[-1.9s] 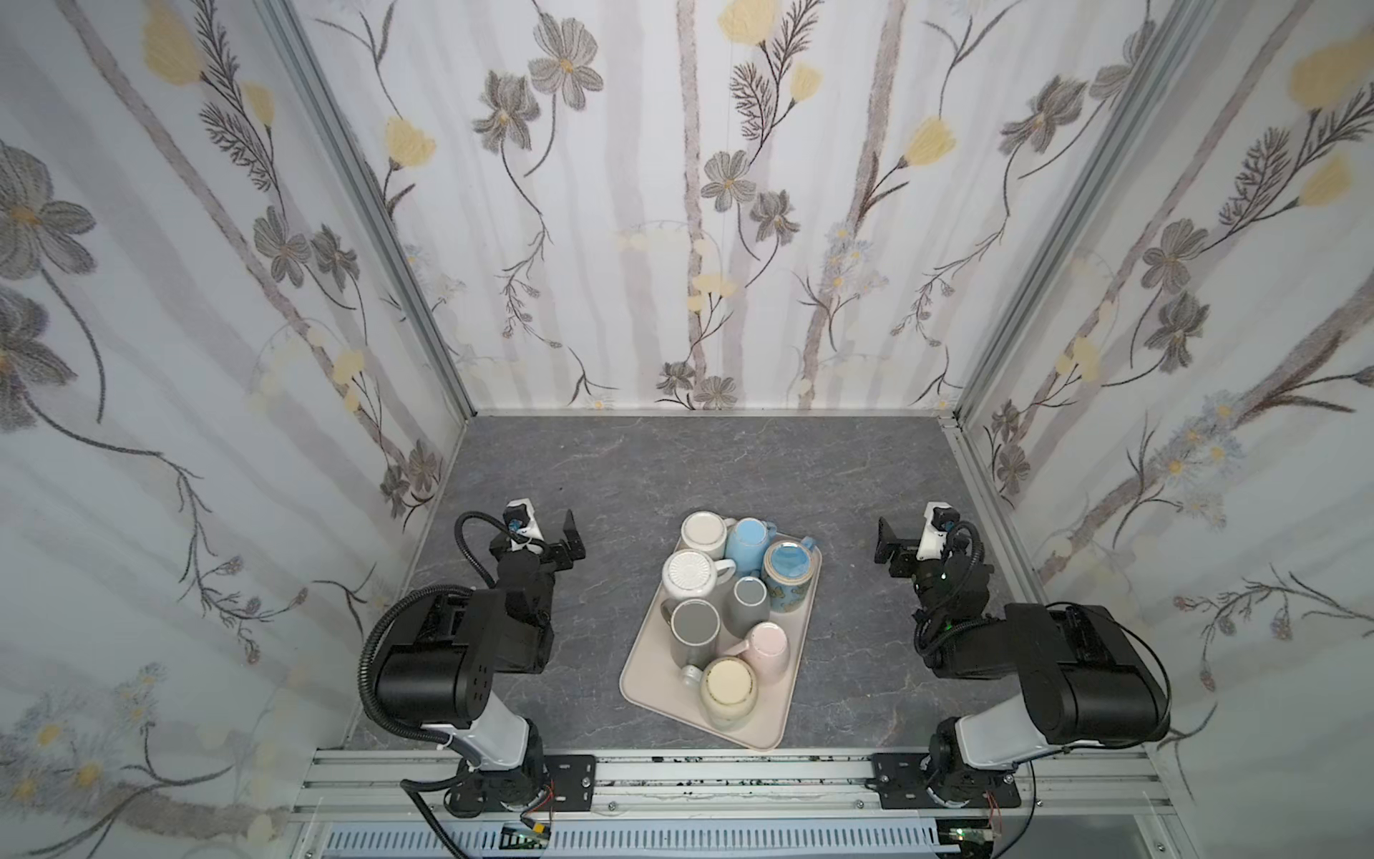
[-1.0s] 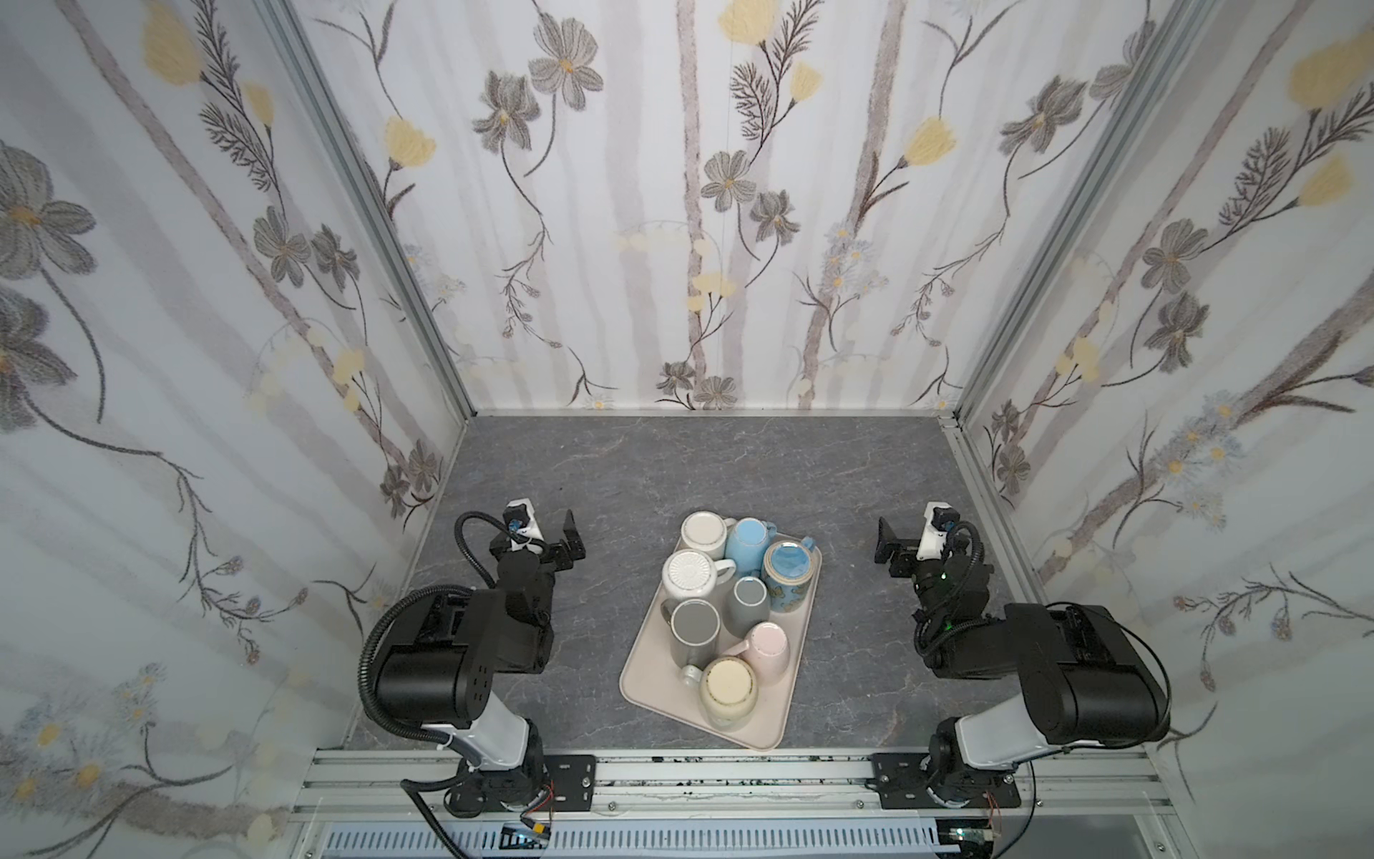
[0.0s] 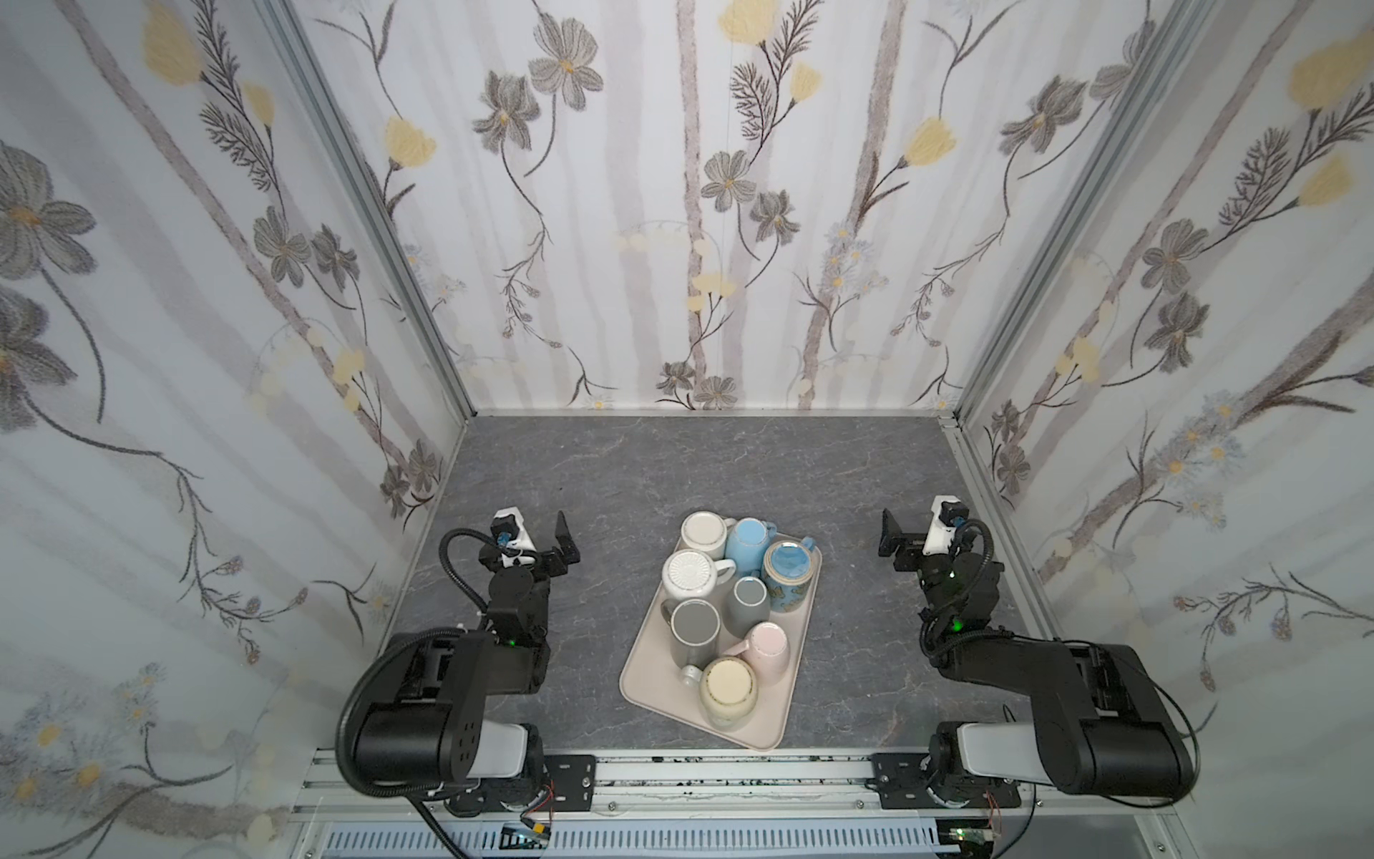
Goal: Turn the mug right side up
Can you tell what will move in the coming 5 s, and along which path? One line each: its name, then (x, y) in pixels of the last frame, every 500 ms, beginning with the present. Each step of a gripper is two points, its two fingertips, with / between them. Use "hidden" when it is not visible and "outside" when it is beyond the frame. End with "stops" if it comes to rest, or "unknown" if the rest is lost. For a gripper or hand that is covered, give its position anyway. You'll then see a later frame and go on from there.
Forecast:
beige tray: (721, 634) (721, 634) (721, 634) (724, 632) (732, 627) (739, 616) (750, 595) (765, 571) (780, 547) (786, 537) (786, 537)
cream mug with tan base: (728, 689) (728, 689) (728, 689) (732, 688) (748, 685) (766, 670) (786, 638) (812, 598) (838, 559) (848, 543) hidden
large gray mug: (693, 634) (693, 634) (692, 635) (695, 634) (707, 634) (715, 631) (733, 612) (759, 582) (786, 553) (797, 541) (797, 541)
pink mug: (764, 649) (764, 649) (764, 649) (768, 646) (781, 638) (788, 619) (797, 588) (812, 553) (827, 517) (833, 503) (833, 503)
small gray mug: (747, 603) (742, 606) (736, 609) (736, 610) (743, 606) (744, 596) (753, 574) (769, 546) (786, 518) (792, 507) (792, 507)
wide white mug: (689, 580) (689, 580) (689, 580) (690, 580) (696, 580) (693, 579) (701, 565) (720, 544) (739, 524) (747, 515) (747, 515)
small off-white mug: (704, 537) (704, 537) (704, 537) (704, 537) (705, 536) (692, 533) (690, 524) (701, 509) (713, 493) stops
light blue mug: (747, 543) (747, 542) (747, 542) (748, 540) (749, 536) (736, 528) (731, 511) (737, 490) (743, 468) stops
blue glazed mug: (786, 573) (779, 575) (773, 577) (772, 576) (777, 569) (769, 554) (767, 531) (775, 504) (783, 477) (786, 466) (786, 466)
robot's left gripper: (503, 526)/(558, 514) (513, 521)/(552, 502) (608, 641)/(631, 624) (622, 688)/(643, 668) (640, 688)/(652, 673) (657, 670)/(664, 661) (686, 634)/(692, 626) (746, 583)/(751, 577) (749, 560)/(759, 551) (725, 558)/(742, 552) (720, 560)/(739, 557)
robot's right gripper: (886, 510)/(939, 511) (843, 519)/(879, 528) (793, 563)/(822, 570) (812, 557)/(839, 567) (812, 601)/(835, 612) (804, 581)/(808, 583) (794, 528)/(796, 529) (816, 470)/(826, 474) (846, 453)/(864, 458) (839, 464)/(861, 470) (823, 538)/(840, 543)

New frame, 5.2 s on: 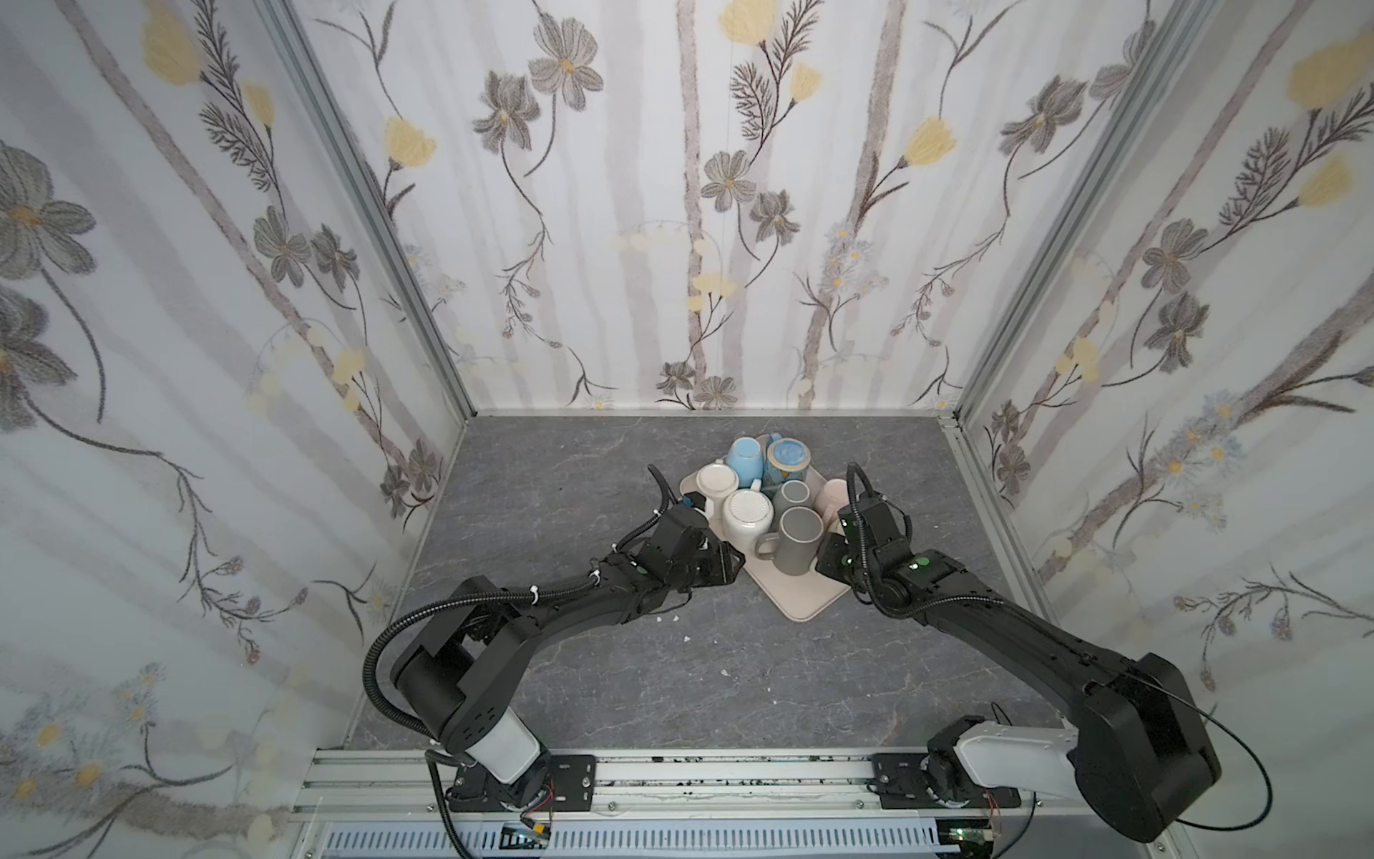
robot's right gripper: (818, 550)/(833, 556) (812, 555)/(831, 563) (838, 560)/(851, 565) (829, 554)/(856, 565) (824, 555)/(846, 564) (839, 560)/(847, 563) (835, 552)/(858, 561) (846, 560)/(850, 561) (858, 549)/(864, 552) (833, 568)/(839, 570) (822, 580)/(831, 582)

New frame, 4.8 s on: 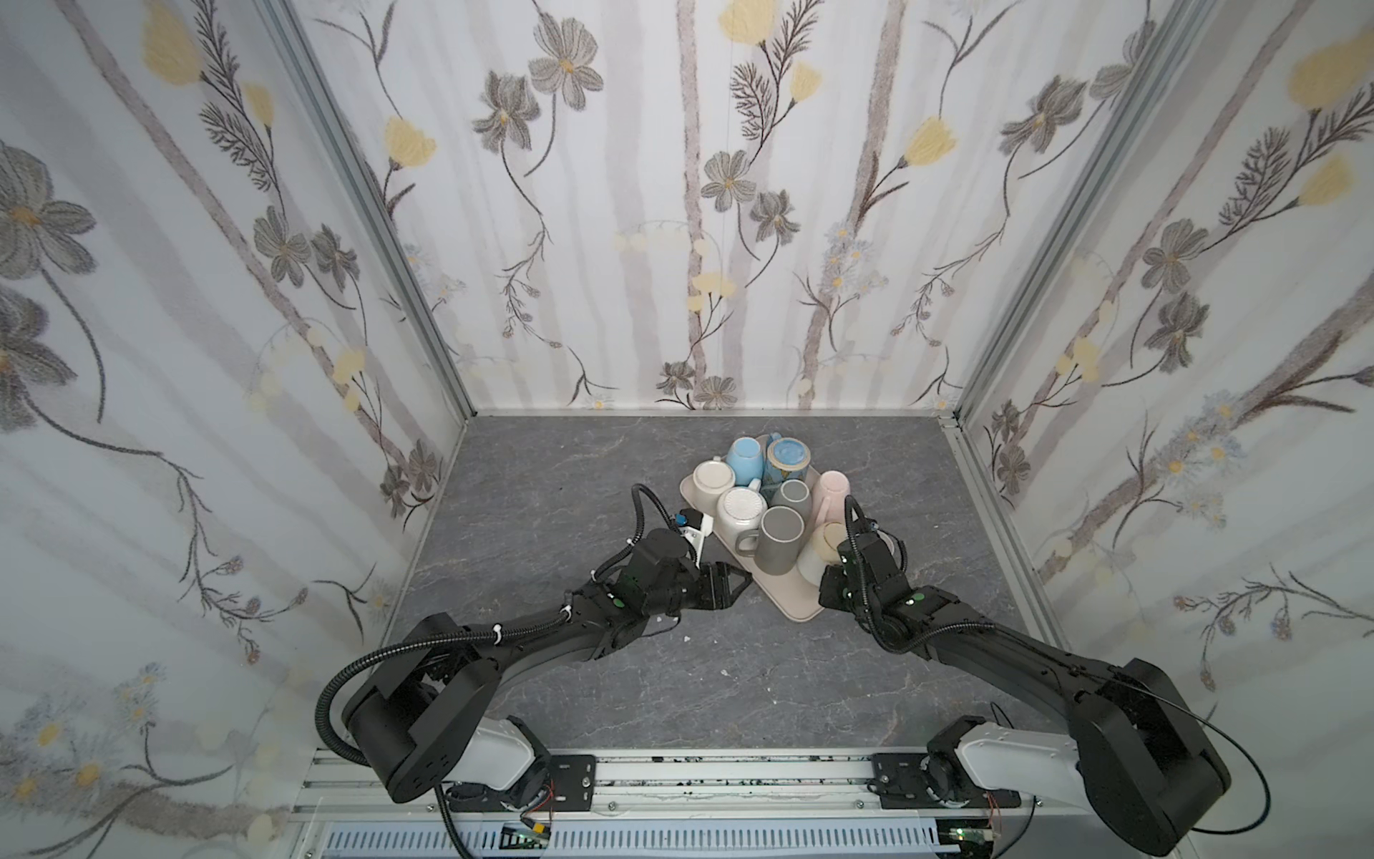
cream mug with tan base: (827, 552) (830, 549) (831, 547) (830, 540) (818, 523) (806, 506) (791, 489) (767, 475) (752, 468) (744, 462) (729, 474)
robot's left gripper: (729, 579)/(751, 579) (729, 580)/(751, 579) (725, 580)/(747, 579) (726, 582)/(748, 581) (761, 585)/(778, 581) (785, 566)/(796, 558) (775, 546)/(779, 535) (757, 527)/(756, 517) (745, 512)/(744, 507) (739, 502)/(739, 499) (717, 514)/(717, 511)
robot's right gripper: (826, 579)/(832, 580) (818, 580)/(832, 583) (828, 577)/(831, 578) (835, 567)/(841, 568) (838, 553)/(843, 555) (822, 531)/(826, 533) (788, 516)/(791, 518) (761, 509)/(764, 511) (747, 503)/(749, 506) (741, 494)/(743, 497) (738, 502)/(749, 510)

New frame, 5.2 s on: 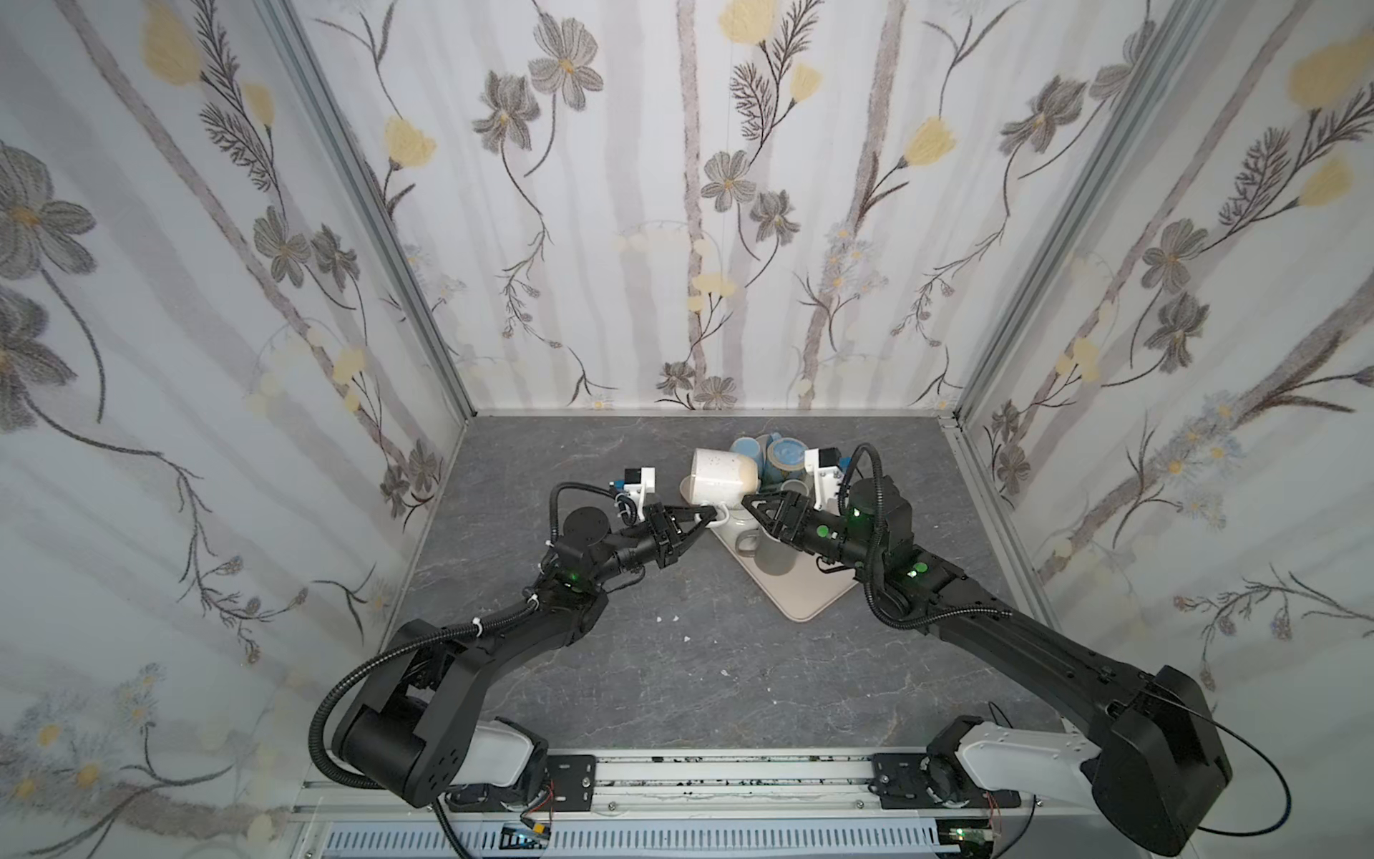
cream mug with tan base: (724, 479) (666, 438) (620, 414) (608, 430) stops
large gray mug: (777, 541) (777, 541) (777, 541) (777, 541) (777, 541) (777, 541) (777, 541) (782, 544) (794, 552) stops
robot's left gripper: (711, 512)/(712, 510) (660, 467)/(663, 464) (620, 440)/(625, 438) (603, 445)/(609, 445) (596, 455)/(608, 456) (585, 451)/(607, 452) (705, 528)/(718, 529) (738, 531)/(751, 530) (790, 589)/(802, 589) (781, 597)/(794, 597) (767, 600)/(781, 600)
robot's right gripper: (744, 500)/(757, 508) (761, 496)/(778, 504) (765, 514)/(788, 519) (768, 517)/(793, 521) (773, 526)/(799, 532) (776, 532)/(802, 537) (784, 549)/(810, 554) (794, 563)/(820, 569) (791, 570)/(820, 577) (789, 567)/(818, 570) (804, 569)/(836, 563)

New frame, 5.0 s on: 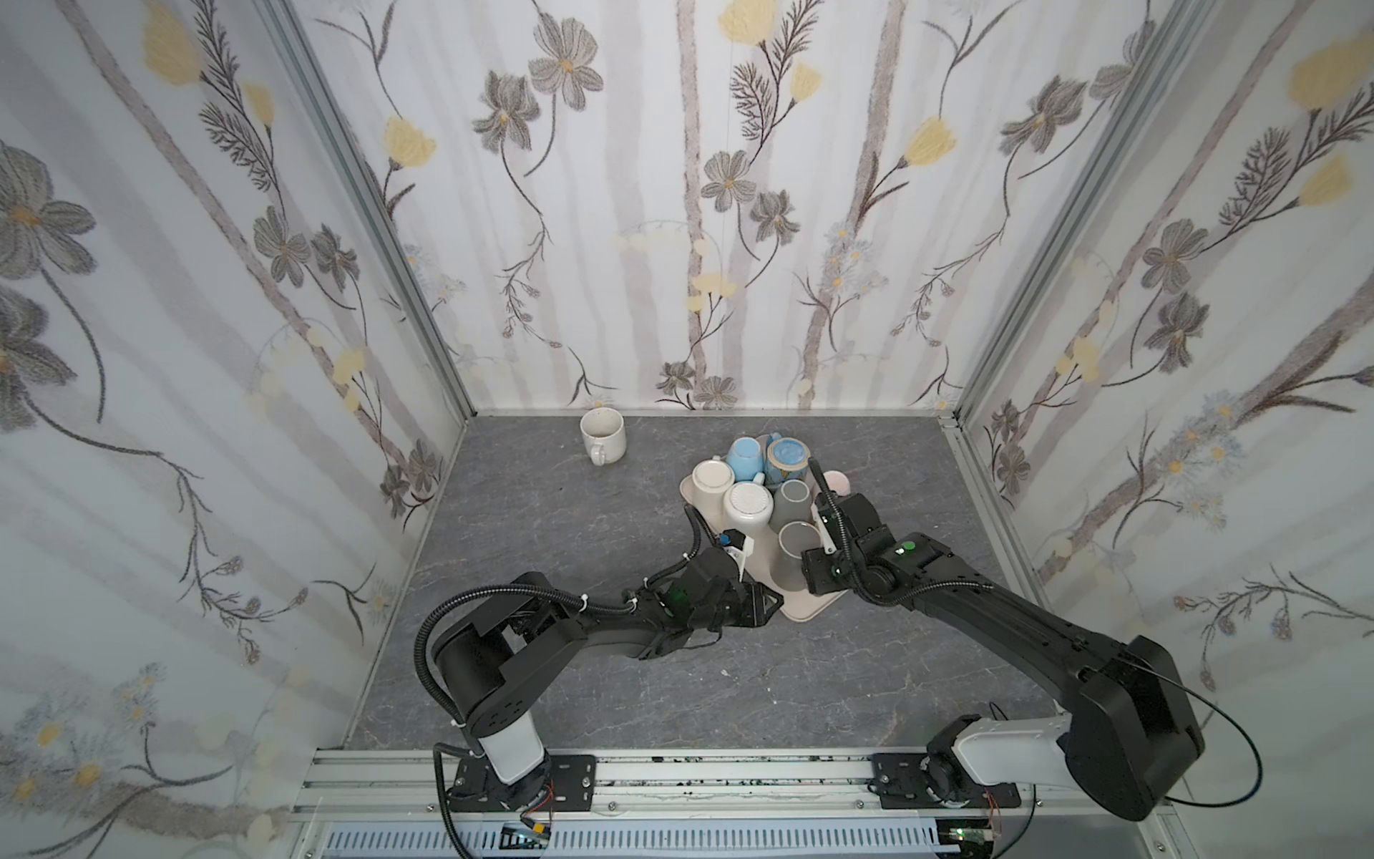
large gray mug: (797, 554) (800, 549) (803, 542) (805, 528) (802, 515) (797, 502) (783, 495) (772, 489) (746, 483) (672, 469) (610, 449)
robot's left gripper: (767, 600)/(781, 600) (763, 597)/(777, 597) (727, 557)/(744, 555) (652, 557)/(669, 549) (688, 567)/(703, 557) (760, 555)/(766, 545) (774, 534)/(775, 525) (769, 524)/(769, 522) (749, 518)/(750, 517) (667, 501)/(671, 499) (602, 480)/(607, 480)
robot's right gripper: (804, 569)/(836, 563) (811, 571)/(819, 569) (819, 564)/(823, 563) (818, 551)/(822, 551) (811, 543)/(814, 544) (801, 527)/(803, 529) (789, 526)/(790, 527) (781, 523)/(783, 525) (779, 520)/(789, 528) (776, 520)/(788, 529) (782, 534)/(804, 542)

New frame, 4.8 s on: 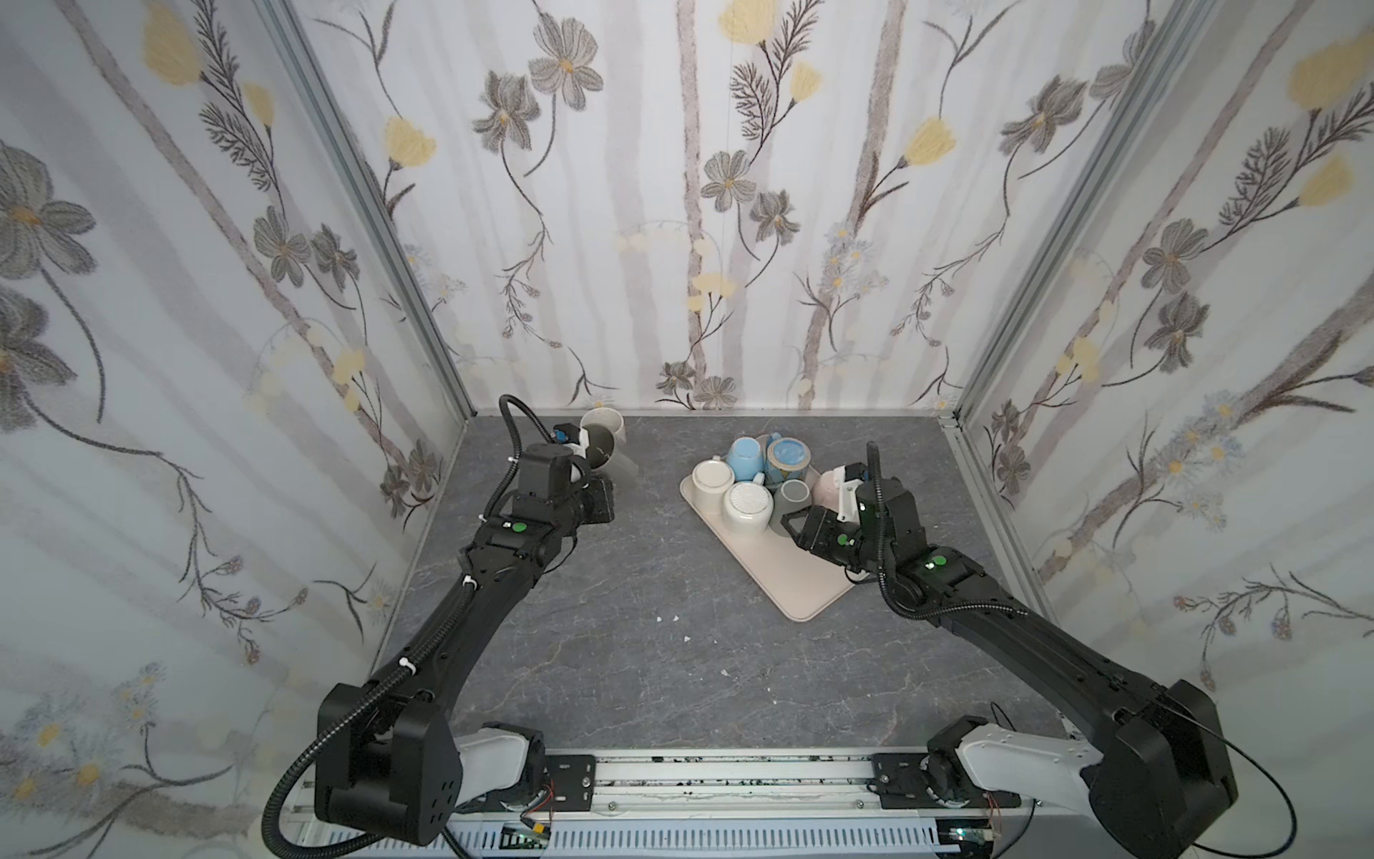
large gray mug: (608, 457) (614, 436) (646, 416) (644, 432) stops
pink mug: (831, 496) (831, 496) (831, 496) (831, 496) (831, 496) (831, 496) (831, 496) (831, 499) (830, 514) (824, 532) (808, 527)
robot's left gripper: (607, 487)/(612, 487) (618, 464)/(622, 464) (646, 436)/(650, 436) (643, 452)/(647, 452) (634, 452)/(649, 452) (629, 435)/(650, 435) (642, 472)/(665, 472) (640, 506)/(663, 505) (638, 528)/(661, 526) (647, 548)/(669, 544) (679, 557)/(699, 552)
robot's right gripper: (782, 520)/(801, 529) (782, 537)/(807, 545) (793, 533)/(818, 542) (806, 534)/(832, 542) (808, 540)/(835, 549) (817, 531)/(845, 540) (812, 519)/(841, 525) (823, 518)/(840, 520) (837, 534)/(842, 535) (830, 561)/(834, 562) (808, 556)/(811, 557)

